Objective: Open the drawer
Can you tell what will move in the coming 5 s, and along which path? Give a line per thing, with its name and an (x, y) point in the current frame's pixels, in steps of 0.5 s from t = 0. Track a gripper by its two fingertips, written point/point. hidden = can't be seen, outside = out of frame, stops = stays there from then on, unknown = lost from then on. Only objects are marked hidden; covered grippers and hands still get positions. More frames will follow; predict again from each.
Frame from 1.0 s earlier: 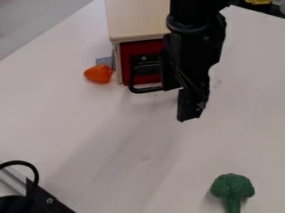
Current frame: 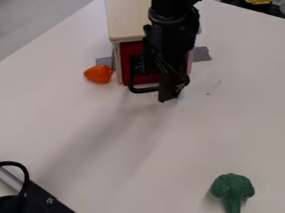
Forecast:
red drawer with black handle: (155, 61) (155, 61) (155, 61) (155, 61) (155, 61) (155, 61) (155, 61) (157, 65) (159, 71) (160, 79) (160, 83)
black robot gripper: (168, 99)/(152, 73) (157, 95)/(142, 73) (152, 100)/(138, 77) (150, 103)/(137, 82) (151, 100)/(139, 80) (154, 105)/(142, 84) (154, 102)/(146, 89) (155, 106)/(150, 97) (157, 114)/(153, 105) (158, 127)/(154, 118) (155, 135)/(151, 125)

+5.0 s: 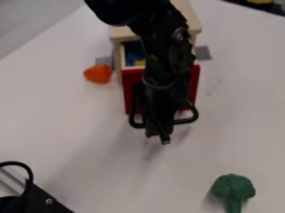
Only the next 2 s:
black robot gripper: (155, 135)/(151, 125) (161, 137)/(149, 111) (180, 105)/(161, 80) (196, 79)/(171, 54) (201, 79)/(175, 51)

